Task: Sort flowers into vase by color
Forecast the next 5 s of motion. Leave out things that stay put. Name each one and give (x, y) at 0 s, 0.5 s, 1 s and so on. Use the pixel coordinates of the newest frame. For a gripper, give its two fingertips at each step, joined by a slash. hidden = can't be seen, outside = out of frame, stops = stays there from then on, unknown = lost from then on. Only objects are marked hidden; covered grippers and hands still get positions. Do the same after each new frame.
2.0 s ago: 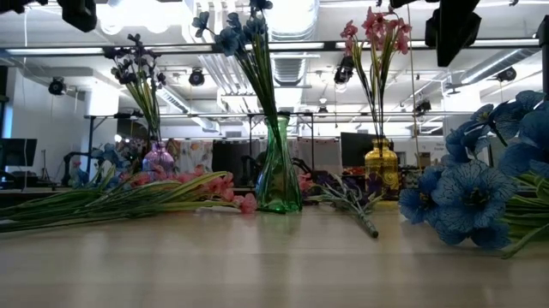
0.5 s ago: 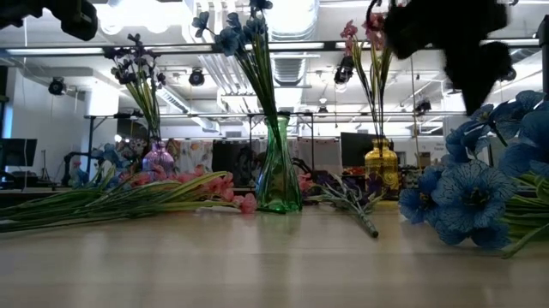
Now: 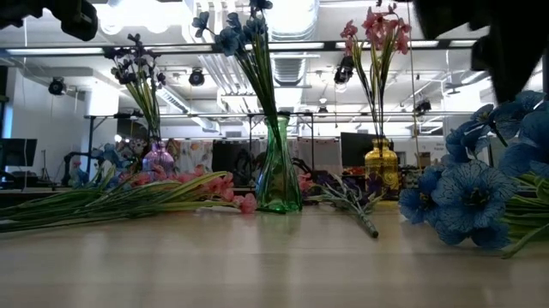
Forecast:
blue flower bunch: (491, 181) (491, 181) (491, 181) (467, 149) (443, 118) (412, 47) (370, 18) (324, 34) (304, 41) (297, 41) (298, 39)
robot's right gripper: (510, 105)/(503, 124) outside outside outside outside (456, 104)/(456, 105) (352, 5)/(352, 6) (319, 8)/(319, 9) (290, 19)/(290, 20) (290, 34)/(290, 34) (287, 45)/(288, 46)

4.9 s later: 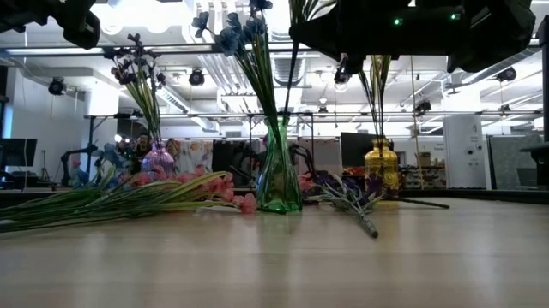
blue flower bunch: (298, 38) (298, 41) (298, 42) (298, 44) (298, 48) (298, 55) (301, 63) (304, 69) (309, 72) stops
robot's left gripper: outside outside outside outside outside outside outside outside (119, 5)/outside (155, 47)/(151, 22) (72, 53)/(83, 33)
robot's right gripper: (288, 45)/(288, 45) (287, 51)/(287, 52) (287, 54)/(287, 55) (287, 57)/(288, 58) (287, 63)/(287, 64) (284, 67)/(290, 73) (285, 86)/(294, 96) (298, 90)/(308, 100) (334, 91)/(339, 102) (353, 98)/(355, 108) (357, 104)/(358, 112)

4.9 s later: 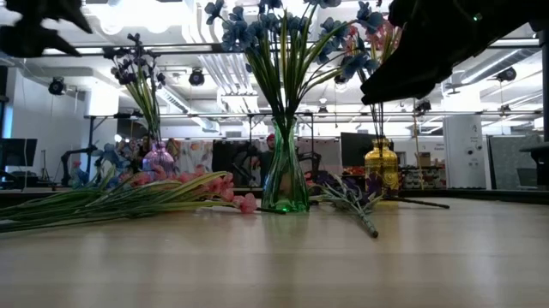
pink flower bunch: (142, 200) (142, 200) (142, 200) (142, 200) (142, 200) (142, 200) (142, 200) (142, 200) (142, 198) (154, 182) (176, 152)
robot's left gripper: (82, 57)/(92, 36) (114, 58)/(122, 35) (116, 56)/(122, 29) (63, 44)/(77, 10) (16, 121)/(47, 101) (26, 146)/(57, 130) (14, 190)/(41, 184) (23, 224)/(46, 227) (34, 231)/(38, 232) (50, 189)/(50, 189) (20, 83)/(20, 83)
robot's right gripper: (357, 104)/(358, 112) (353, 94)/(353, 102) (356, 97)/(355, 102) (359, 101)/(358, 106) (362, 101)/(359, 107) (385, 111)/(376, 123) (436, 124)/(418, 140) (467, 128)/(438, 142) (473, 127)/(442, 141) stops

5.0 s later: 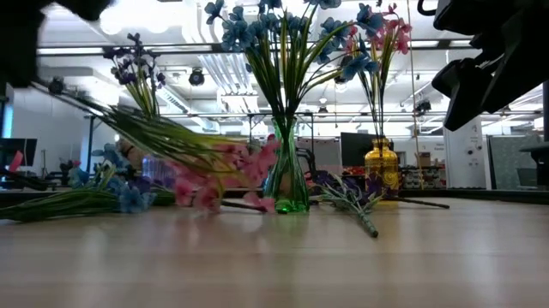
pink flower bunch: (176, 152) (176, 150) (150, 181) (146, 207) (180, 148) (214, 89) (249, 30) hidden hidden (347, 10) (464, 41)
robot's left gripper: (20, 83)/(20, 83) outside outside outside outside outside outside outside outside outside outside
robot's right gripper: (476, 127)/(444, 141) (475, 126)/(444, 140) (474, 126)/(443, 140) (474, 126)/(443, 140) (470, 126)/(441, 140) (491, 122)/(453, 136) (486, 106)/(447, 122) (472, 71)/(432, 94) outside outside outside

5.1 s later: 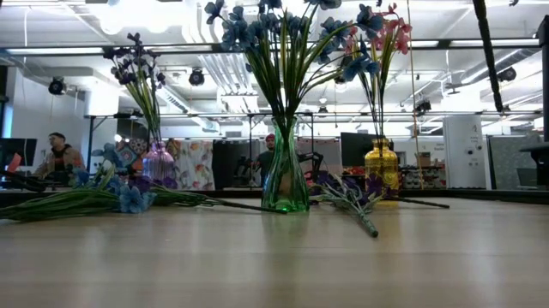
pink flower bunch: (487, 47) (474, 47) (434, 46) (394, 44) (401, 43) (416, 43) (415, 48) (415, 49) stops
robot's right gripper: outside outside outside outside outside outside (399, 16)/(399, 17) (398, 14)/(398, 15) (397, 14)/(398, 15) (397, 14)/(398, 15) (400, 22)/(400, 23)

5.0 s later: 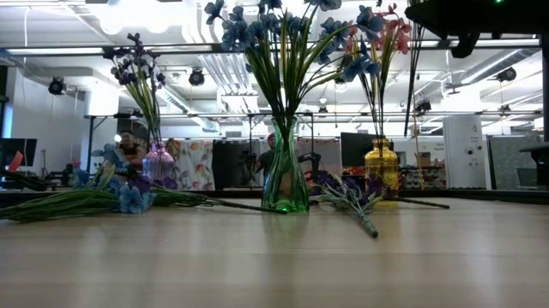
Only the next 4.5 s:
pink flower bunch: (415, 53) (416, 55) (416, 55) (418, 53) (421, 51) (416, 49) (401, 48) (396, 50) (395, 53) (392, 56)
robot's right gripper: (400, 22)/(400, 23) (401, 25)/(401, 25) (401, 25)/(401, 26) (401, 30)/(402, 30) (407, 24)/(408, 24) (412, 29)/(413, 30) (392, 36)/(392, 36) (388, 38)/(388, 39) (383, 43)/(384, 44) (379, 51)/(379, 51)

